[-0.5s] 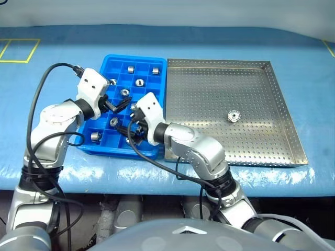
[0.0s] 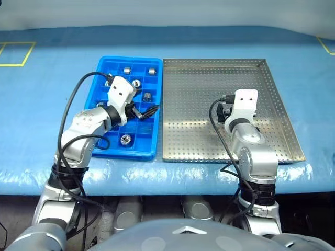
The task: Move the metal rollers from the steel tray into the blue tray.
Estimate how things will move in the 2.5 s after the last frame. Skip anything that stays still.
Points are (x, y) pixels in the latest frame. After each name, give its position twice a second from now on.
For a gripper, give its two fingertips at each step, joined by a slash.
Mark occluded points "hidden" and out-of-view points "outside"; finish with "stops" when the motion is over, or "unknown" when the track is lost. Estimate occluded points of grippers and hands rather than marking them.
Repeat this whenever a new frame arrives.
metal roller: (230, 114) (229, 112) (209, 95) (149, 119) (146, 126) (147, 125)
left gripper: (159, 106)/(141, 90) (163, 108)/(146, 93) (151, 102)/(133, 85) (136, 94)/(116, 79) (140, 97)/(121, 83) (146, 101)/(128, 86)
right gripper: (220, 104)/(246, 104) (222, 108)/(236, 108) (202, 92)/(215, 88) (141, 116)/(156, 106) (170, 105)/(188, 96) (211, 95)/(231, 87)

